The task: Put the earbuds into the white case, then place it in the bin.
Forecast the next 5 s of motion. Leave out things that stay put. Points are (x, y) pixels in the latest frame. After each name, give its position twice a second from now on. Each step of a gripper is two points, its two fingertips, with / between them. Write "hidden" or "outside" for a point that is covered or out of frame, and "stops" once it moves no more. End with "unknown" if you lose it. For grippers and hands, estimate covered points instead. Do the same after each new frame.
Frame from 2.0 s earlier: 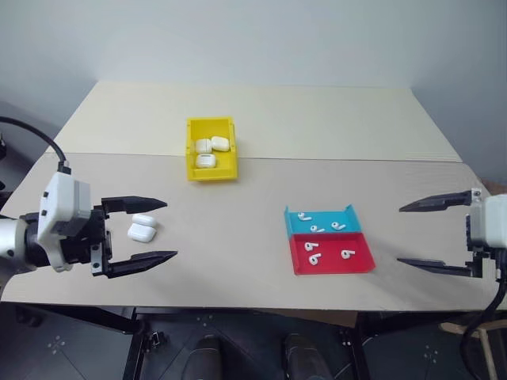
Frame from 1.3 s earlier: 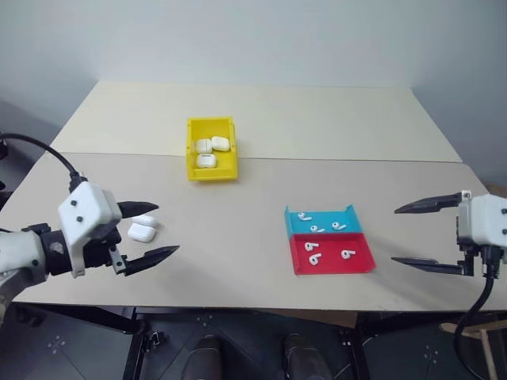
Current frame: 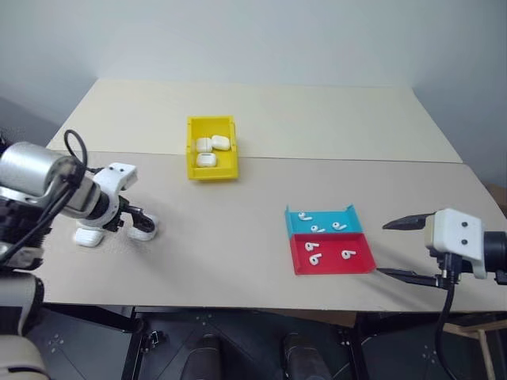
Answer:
white earbud charging case: (143, 228) (143, 228) (143, 228) (143, 228) (169, 166) (201, 190) (234, 213) (248, 223) stops
left gripper: (138, 214)/(153, 228) (136, 218)/(154, 231) (134, 222)/(156, 233) (133, 225)/(157, 235) (158, 162)/(184, 181) (196, 181)/(216, 206) (234, 200)/(249, 231) (249, 208)/(263, 241) (250, 209)/(264, 241) stops
right gripper: (382, 227)/(375, 269) (380, 227)/(374, 269) (379, 227)/(372, 268) (377, 227)/(369, 268) (390, 208)/(379, 249) (371, 222)/(369, 256) (353, 237)/(359, 263) (343, 244)/(352, 266) (344, 247)/(350, 263) (344, 249)/(348, 260) (342, 240)/(345, 251)

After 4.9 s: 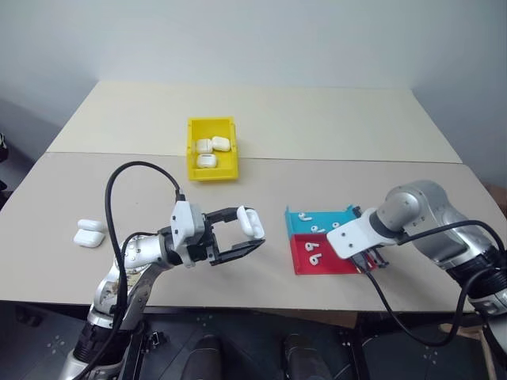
white earbud charging case: (250, 223) (253, 219) (260, 216) (273, 214) (274, 212) (274, 213) (275, 213) (274, 211) (267, 208) stops
white earbud: hidden hidden (330, 167) (302, 177) (283, 193) (280, 199) (281, 203) (279, 203) (271, 199) stops
left gripper: (252, 209)/(265, 240) (260, 204)/(268, 240) (271, 199)/(274, 241) (284, 198)/(286, 240) (285, 196)/(288, 238) (284, 196)/(288, 238) (285, 197)/(288, 238) (284, 196)/(286, 234) (275, 193)/(280, 229) stops
right gripper: (344, 249)/(347, 260) (336, 204)/(336, 216) (326, 160)/(323, 175) (296, 169)/(293, 186) (279, 185)/(277, 202) (275, 191)/(273, 208) (277, 191)/(275, 215) (301, 185)/(299, 212) (330, 199)/(334, 217) (329, 208)/(334, 223) (328, 215)/(334, 227)

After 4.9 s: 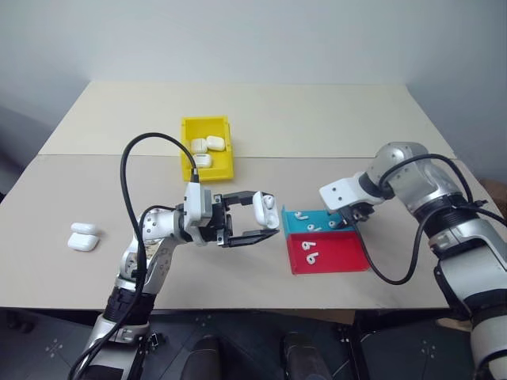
white earbud charging case: (265, 211) (265, 211) (265, 211) (274, 207) (288, 202) (301, 196) (304, 195) (302, 194) (301, 194) (303, 192) (307, 192)
white earbud: (269, 203) (269, 203) (269, 203) (278, 199) (292, 193) (306, 186) (308, 185) (307, 185) (305, 184) hidden hidden
white earbud: (334, 224) (333, 223) (332, 223) (325, 212) (317, 205) (309, 197) (308, 197) (309, 200) (307, 202) hidden hidden
left gripper: (273, 196)/(280, 231) (273, 196)/(279, 232) (273, 197)/(279, 232) (280, 192)/(288, 228) (293, 185)/(302, 224) (306, 179)/(317, 219) (309, 177)/(319, 219) (308, 177)/(317, 219) (307, 177)/(315, 218) (307, 175)/(318, 215) (309, 175)/(321, 213)
right gripper: (328, 215)/(334, 227) (328, 216)/(333, 227) (328, 217)/(332, 226) (322, 205)/(324, 215) (316, 194)/(315, 205) (309, 182)/(306, 195) (308, 183)/(304, 198) (310, 189)/(304, 206) (314, 191)/(308, 210) (297, 190)/(294, 203) (275, 196)/(274, 200)

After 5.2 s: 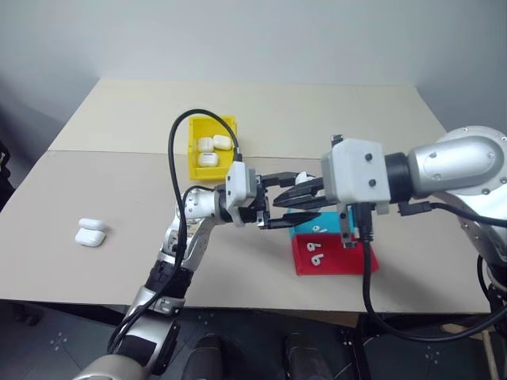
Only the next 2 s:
white earbud charging case: (307, 192) (308, 192) (238, 84) hidden (221, 162)
left gripper: (310, 176)/(321, 214) (307, 173)/(318, 211) (227, 80)/(251, 85) (211, 139)/(238, 140) (206, 119)/(240, 126)
right gripper: (274, 200)/(273, 204) (303, 160)/(302, 164) (334, 149)/(333, 152) (335, 161)/(333, 163) (339, 179)/(338, 181)

